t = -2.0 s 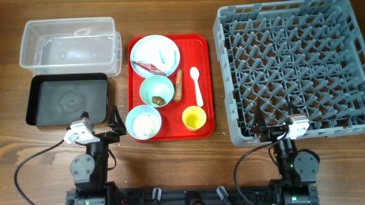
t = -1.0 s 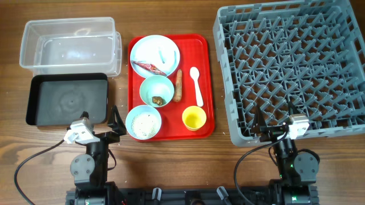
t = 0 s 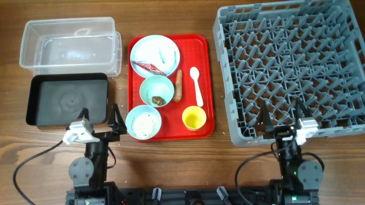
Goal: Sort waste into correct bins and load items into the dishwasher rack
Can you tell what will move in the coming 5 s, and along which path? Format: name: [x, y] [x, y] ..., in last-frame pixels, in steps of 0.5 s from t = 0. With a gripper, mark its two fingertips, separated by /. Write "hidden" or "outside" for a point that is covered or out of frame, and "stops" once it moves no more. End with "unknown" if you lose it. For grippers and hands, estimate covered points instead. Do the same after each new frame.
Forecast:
red candy wrapper: [149, 68] [149, 68] [149, 68] [149, 68] [155, 67] [155, 65] [116, 36] [93, 58] stops
crumpled white napkin: [159, 55] [159, 55] [159, 55] [159, 55] [157, 57] [151, 59] [148, 59] [148, 59] [148, 59] [148, 61] [146, 56]
robot's left gripper: [86, 108]/[114, 104] [75, 96]/[107, 93] [91, 31]/[123, 25] [144, 55]/[168, 48] [148, 69]/[170, 59] [160, 62]/[160, 62] [117, 27]/[117, 27] [83, 47]/[106, 31] [130, 36]/[155, 33] [145, 62]/[159, 61] [149, 50]/[149, 50]
robot's right gripper: [264, 101]/[296, 98] [275, 95]/[313, 90] [260, 68]/[295, 60] [246, 74]/[275, 66] [243, 75]/[270, 70] [242, 76]/[269, 71] stops

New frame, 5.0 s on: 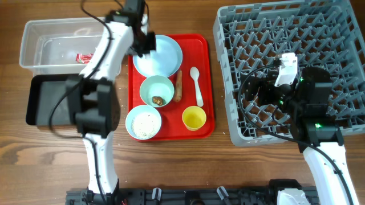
crumpled white napkin: [146, 56] [81, 46] [91, 56] [104, 56] [104, 56] hidden [104, 56] stops
green bowl: [157, 91] [157, 91] [157, 91] [157, 91] [157, 91] [157, 91] [157, 91] [157, 91] [155, 91] [156, 88] [148, 78]
brown food scrap: [158, 101] [158, 101] [158, 101] [158, 101] [158, 101] [158, 101] [158, 101] [158, 101] [156, 101] [156, 97] [146, 86]
robot's left gripper: [149, 50]/[149, 50] [80, 40]/[102, 33] [88, 37]/[118, 30] [94, 24]/[99, 21] [81, 36]/[90, 26] [112, 41]/[129, 37] [162, 80]/[180, 82] [170, 92]/[181, 92] [170, 90]/[179, 90] [172, 88]/[173, 88] [168, 68]/[168, 68]
robot's right gripper: [242, 77]/[267, 73] [242, 74]/[266, 76] [242, 75]/[266, 77] [241, 78]/[264, 81] [240, 79]/[263, 83] stops

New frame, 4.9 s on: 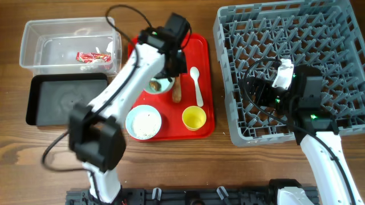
green bowl: [157, 78] [113, 82] [73, 92] [66, 84] [76, 72] [119, 77] [142, 87] [143, 90] stops
brown food scrap: [155, 86] [111, 90] [72, 100] [69, 98] [70, 102] [71, 105] [71, 105] [71, 105] [71, 105] [71, 105] hidden
light blue bowl: [144, 122] [144, 122] [144, 122] [144, 122] [144, 122] [144, 122] [144, 122] [144, 122] [144, 122] [140, 123] [101, 108]
white rice: [144, 125] [144, 125] [144, 125] [144, 125] [144, 125] [144, 125] [144, 125] [144, 125] [145, 126] [141, 126] [101, 111]
robot's left gripper: [173, 72]/[173, 72] [107, 70]/[107, 70] [72, 84]/[72, 84] [53, 78]/[53, 78] [52, 76]/[52, 76] [145, 68]/[145, 68] [161, 92]/[161, 92] [155, 94]/[171, 94] [155, 123]/[167, 120] [164, 122]/[164, 122] [140, 97]/[140, 97]

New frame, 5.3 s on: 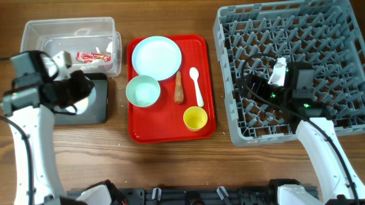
light blue bowl: [77, 99] [82, 94] [66, 89] [63, 91] [96, 80] [150, 112] [160, 120] stops
white rice: [77, 102] [79, 112] [76, 112] stops
carrot: [179, 88] [179, 88] [179, 88] [179, 88] [179, 88] [179, 88] hidden hidden hidden [177, 86] [166, 79]
robot's left gripper: [95, 85]/[95, 85] [85, 84]/[85, 84] [61, 79]/[61, 79] [55, 80]/[55, 80] [100, 70]/[100, 70] [176, 117]/[176, 117] [165, 109]/[180, 109] [181, 77]/[196, 77] [172, 82]/[184, 80] [172, 85]/[183, 83] [182, 84]/[184, 84]

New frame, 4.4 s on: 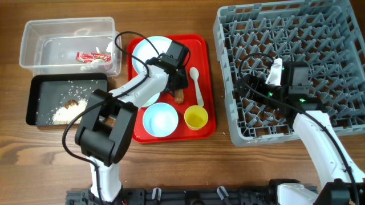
light blue bowl: [160, 120] [160, 120] [160, 120] [160, 120] [160, 120] [160, 120] [160, 120] [160, 120] [160, 120] [164, 116] [169, 111]
carrot: [179, 88] [169, 80] [158, 72] [131, 77] [78, 100] [70, 109] stops
robot's left gripper: [172, 84]/[183, 82] [181, 84]/[185, 84] [184, 74]/[185, 74] [94, 60]/[96, 59] [58, 102]/[59, 101] [65, 116]/[70, 102] [74, 72]/[89, 63] [160, 84]/[176, 85] [170, 93]/[184, 96] [179, 113]/[190, 118] [188, 113]/[188, 113]
robot's right gripper: [237, 83]/[258, 90] [236, 83]/[258, 91] [236, 83]/[258, 91] [236, 83]/[258, 91] [236, 83]/[258, 90] [236, 83]/[258, 90] [237, 83]/[258, 90] [236, 82]/[257, 89] [221, 80]/[242, 80] [222, 79]/[245, 79] [222, 79]/[245, 79]

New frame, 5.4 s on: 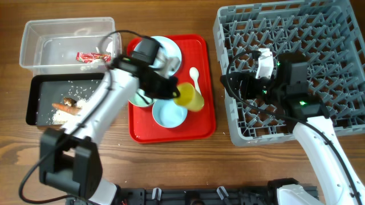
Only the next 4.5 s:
yellow cup: [189, 97] [180, 68] [181, 69] [194, 62] [211, 55] [240, 70] [264, 91] [263, 102] stops
robot's left gripper: [180, 96]/[180, 96] [171, 68]/[171, 68] [174, 69]/[174, 69] [174, 69]/[174, 68] [173, 69]/[176, 68] [104, 65]/[131, 62] [39, 82]/[67, 69] stops
robot's right gripper: [221, 78]/[243, 77] [192, 76]/[199, 58] [186, 83]/[187, 64] [186, 80]/[186, 67] [221, 59]/[224, 51] [245, 66]/[259, 67] [268, 93]/[286, 98] [259, 98]/[280, 103] [239, 53]/[262, 56] [177, 96]/[192, 91]

